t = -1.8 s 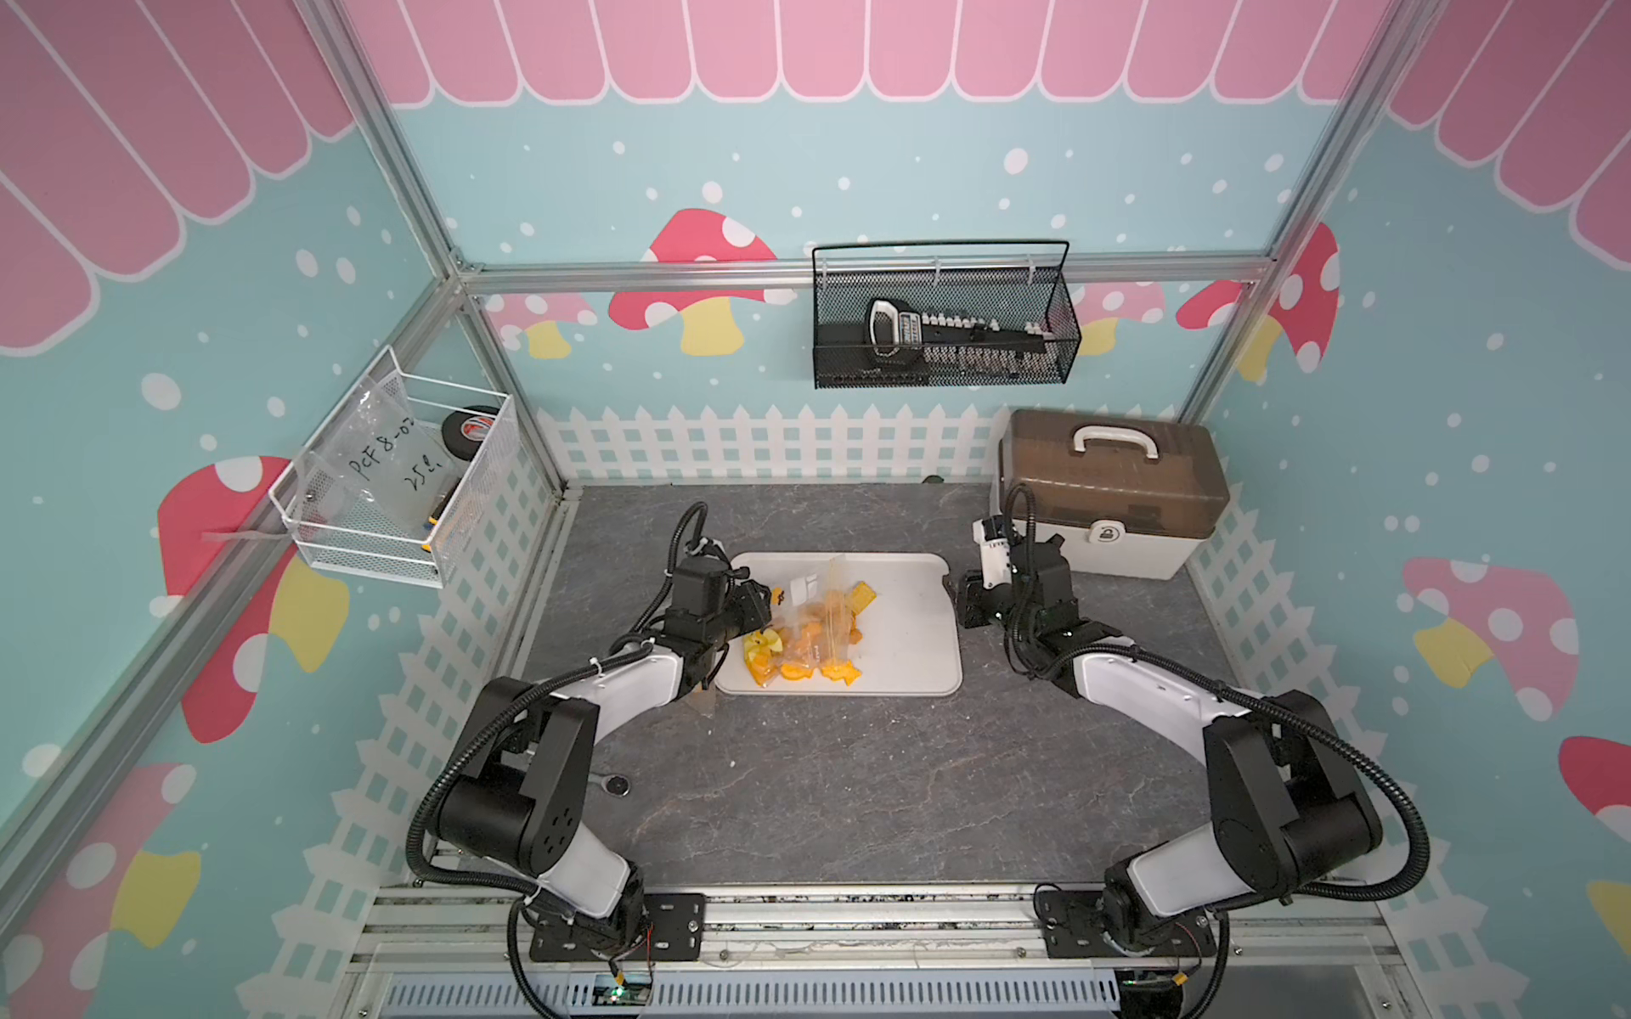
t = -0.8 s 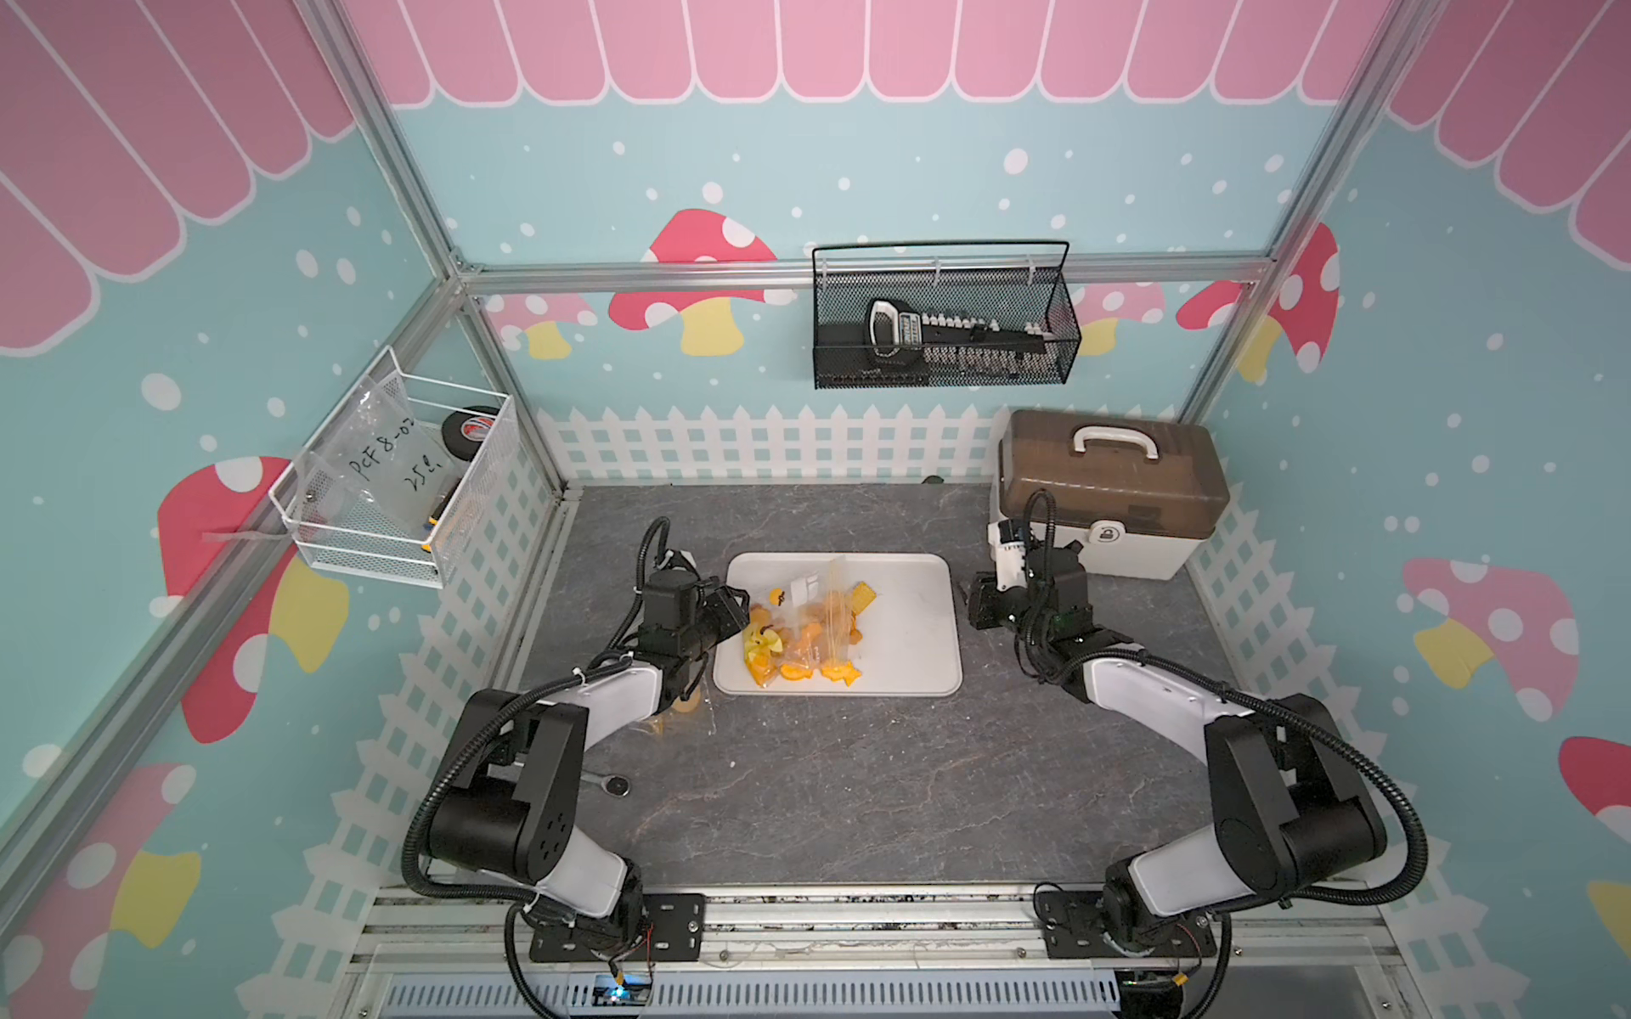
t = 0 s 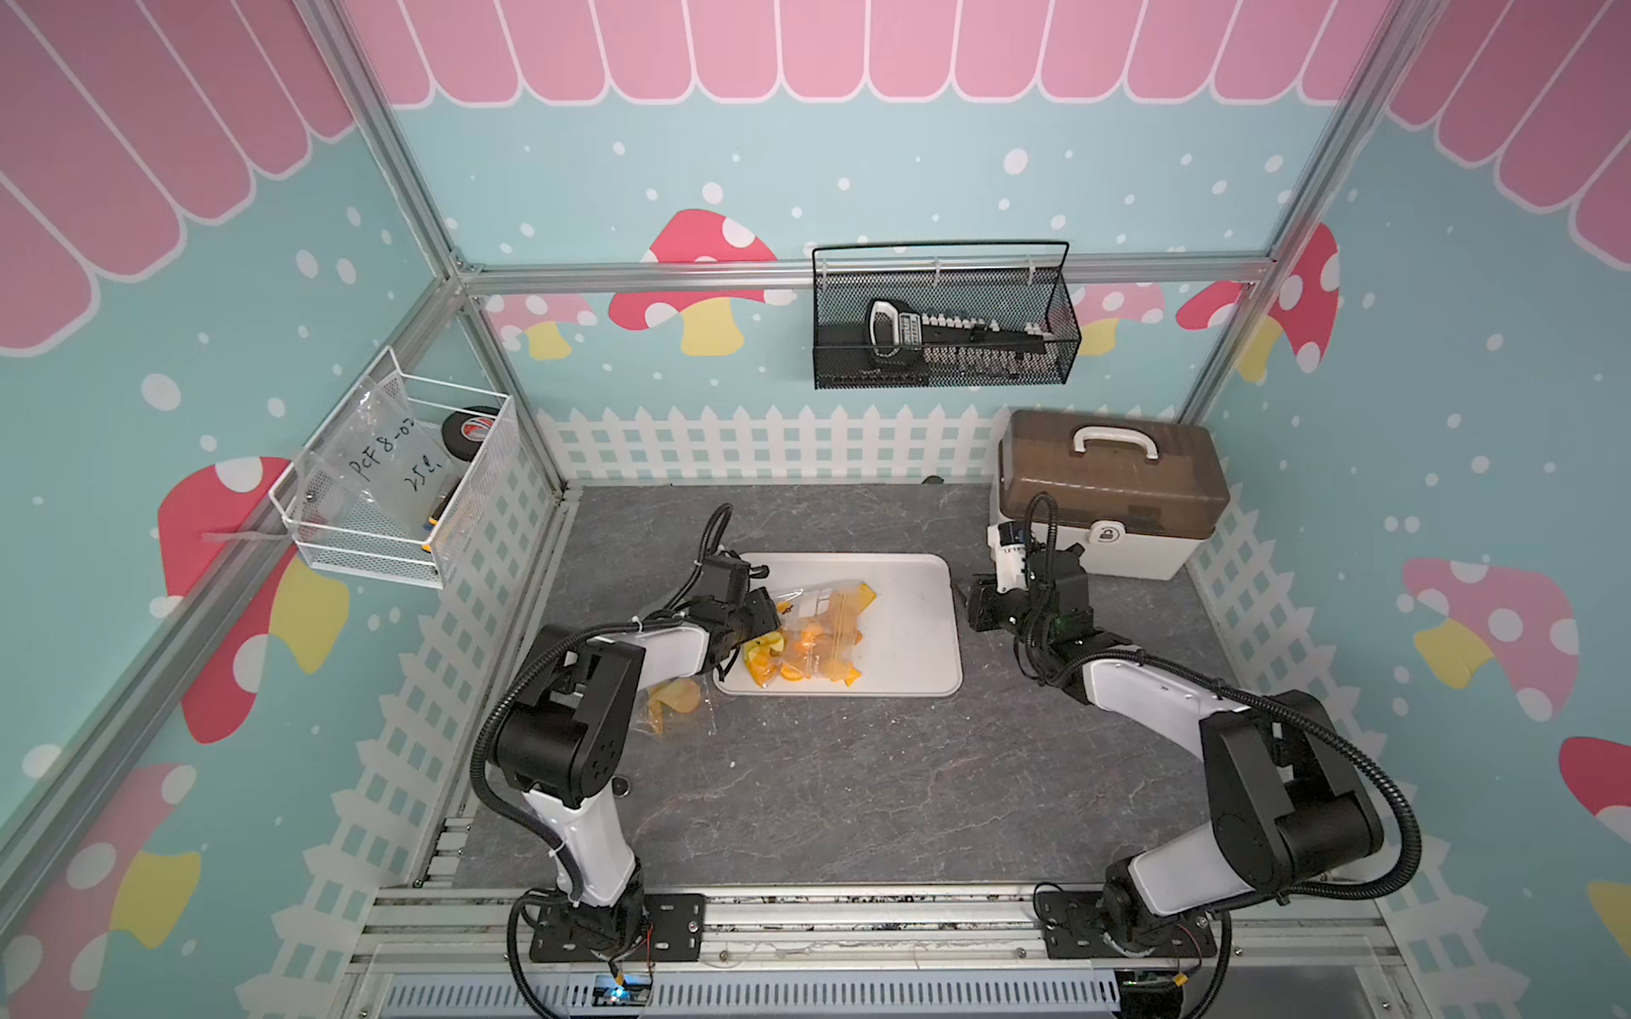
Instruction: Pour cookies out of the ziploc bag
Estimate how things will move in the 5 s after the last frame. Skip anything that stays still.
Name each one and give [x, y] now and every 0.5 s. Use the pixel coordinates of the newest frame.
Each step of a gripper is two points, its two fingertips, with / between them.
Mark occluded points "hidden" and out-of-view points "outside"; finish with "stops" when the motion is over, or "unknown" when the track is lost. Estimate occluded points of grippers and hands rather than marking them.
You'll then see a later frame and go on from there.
ziploc bag with yellow cartoon print: [803, 632] [800, 632] [800, 630] [801, 624] [798, 619] [798, 619] [798, 619] [798, 619] [796, 619] [803, 609] [798, 588]
plain clear ziploc bag with a few cookies: [670, 685] [670, 685] [668, 681] [666, 677] [673, 663] [679, 651] stops
robot's left gripper: [741, 617]/[773, 604] [751, 604]/[753, 604] [763, 579]/[764, 579] [724, 593]/[755, 587] [695, 584]/[722, 570] [715, 561]/[743, 550] [722, 582]/[754, 570] [743, 583]/[759, 576] [747, 568]/[747, 568] [753, 548]/[753, 548] [753, 517]/[753, 517]
robot's right gripper: [952, 581]/[970, 580] [950, 581]/[967, 580] [948, 585]/[964, 584] [946, 587]/[961, 586] [944, 588]/[958, 586] [941, 587]/[956, 586] [942, 587]/[957, 586] [942, 587]/[956, 586] [942, 587]/[956, 585] [941, 585]/[956, 583] [898, 581]/[912, 578]

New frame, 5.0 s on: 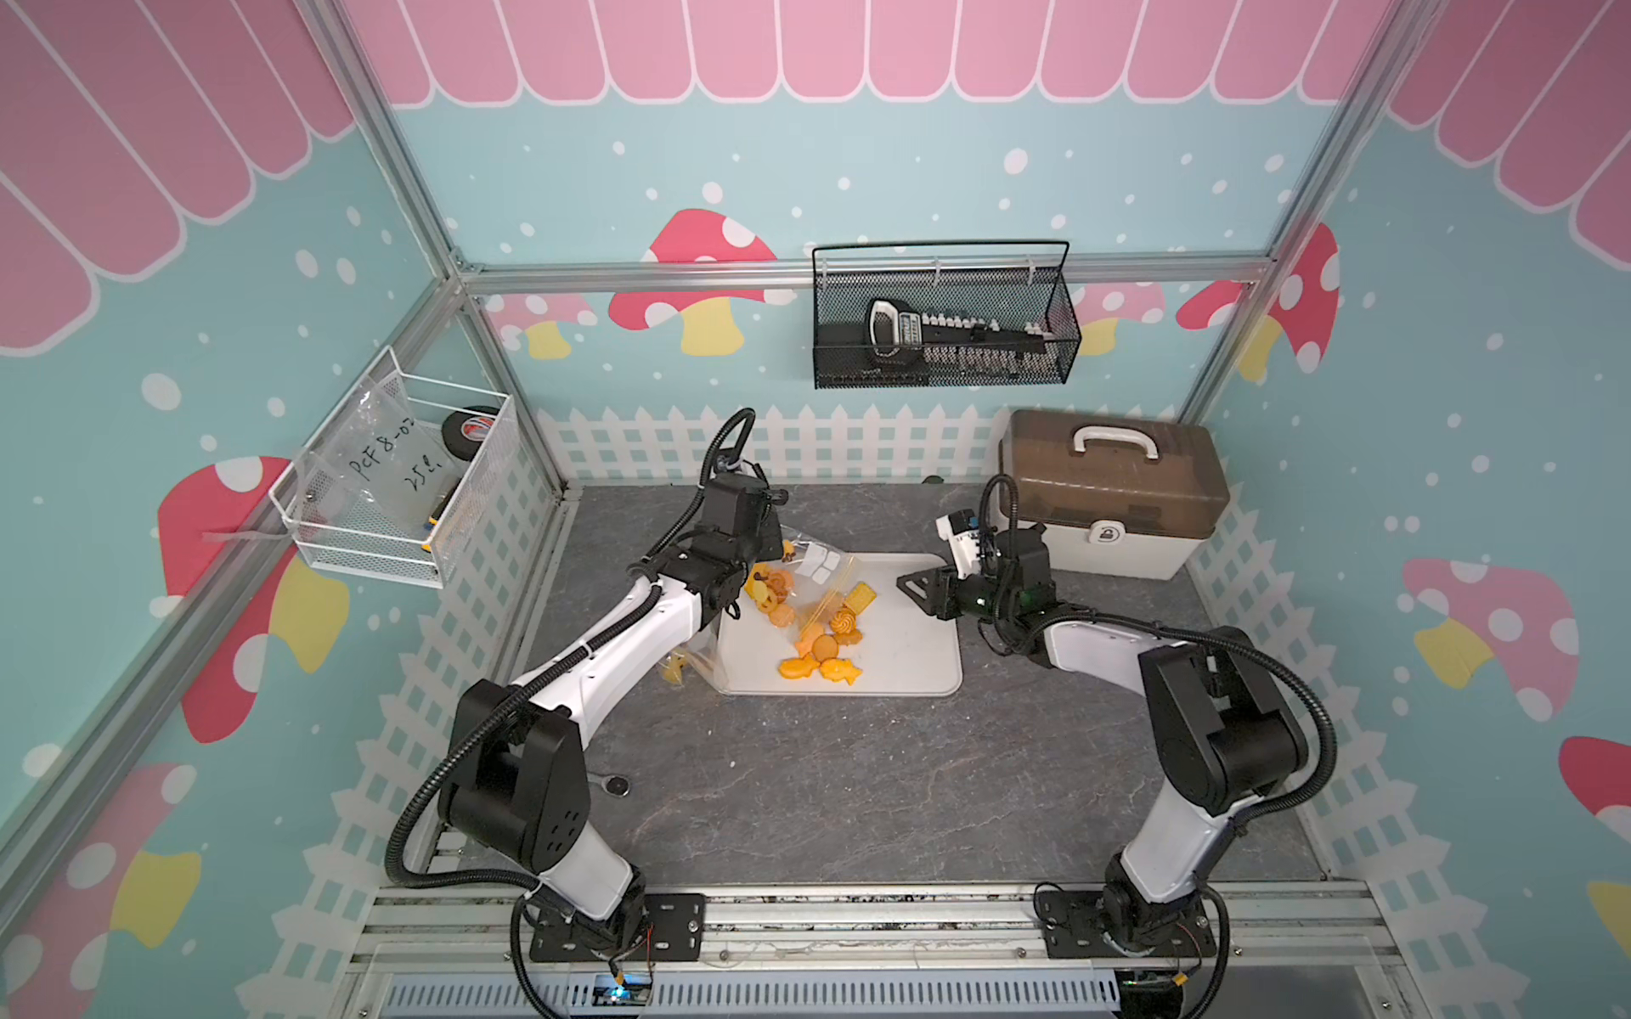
ziploc bag with yellow cartoon print: [798, 588] [798, 589] [798, 580] [796, 569] [801, 571] [808, 574] [823, 581] [856, 626] [870, 685] [856, 739] [837, 758]
robot's left gripper: [753, 517]/[753, 517] [768, 523]/[768, 523] [771, 513]/[771, 513] [786, 499]/[786, 499] [794, 495]/[794, 495] [804, 494]/[804, 494] [813, 499]/[813, 499] [840, 547]/[840, 547] [872, 611]/[872, 611] [836, 674]/[836, 674] [805, 680]/[811, 680]
robot's right gripper: [898, 581]/[912, 578] [855, 587]/[868, 585] [856, 585]/[870, 584] [860, 571]/[875, 568] [862, 572]/[876, 569] [886, 573]/[906, 567] [914, 579]/[953, 573] [944, 577]/[994, 575] [959, 575]/[1010, 576] stops

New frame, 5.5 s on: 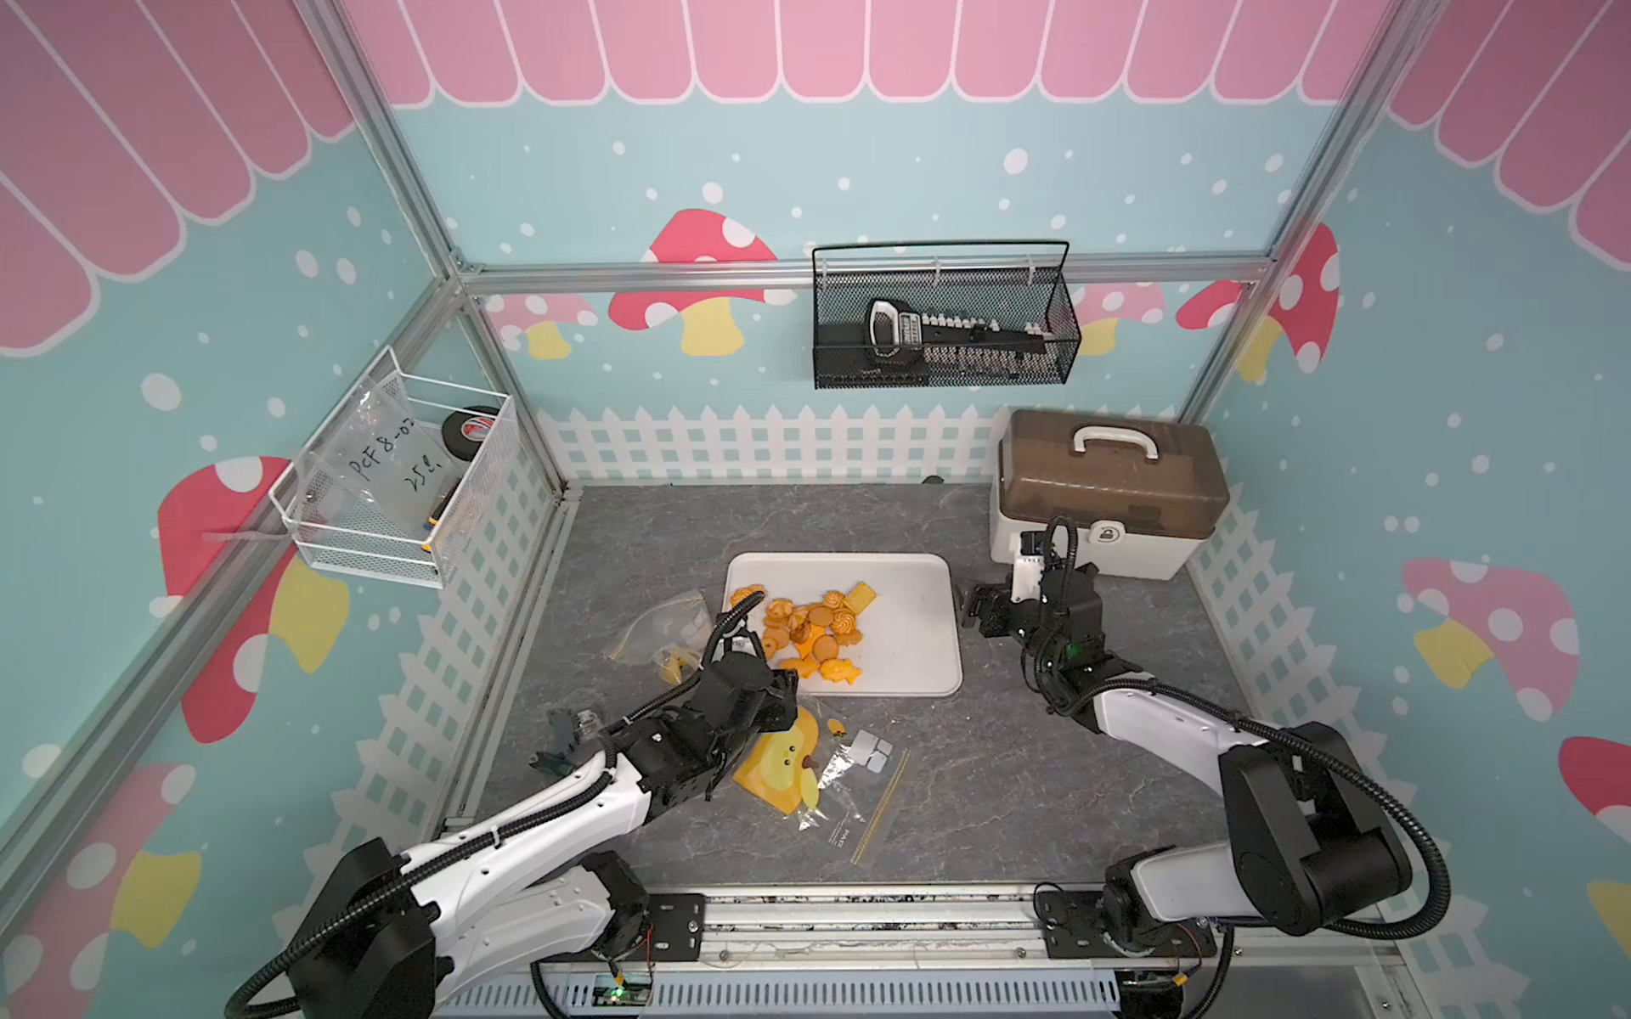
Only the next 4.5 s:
plain clear ziploc bag with a few cookies: [663, 637] [663, 637] [663, 637] [667, 639] [670, 639] [670, 639] [672, 639] [687, 635] [702, 628] [711, 624]
robot's left gripper: [765, 677]/[796, 674] [740, 625]/[797, 628] [693, 605]/[760, 606] [626, 625]/[696, 618] [557, 666]/[626, 640] [548, 673]/[615, 643] [546, 653]/[609, 621] [568, 642]/[629, 617] [618, 612]/[679, 602] [628, 600]/[688, 594]
robot's right gripper: [955, 579]/[1004, 578] [950, 588]/[998, 585] [965, 588]/[1019, 580] [1017, 595]/[1086, 588] [1053, 623]/[1128, 625] [1083, 627]/[1158, 639] [1097, 633]/[1167, 651] [1071, 623]/[1135, 631] [1057, 617]/[1124, 620] [1050, 614]/[1115, 614]

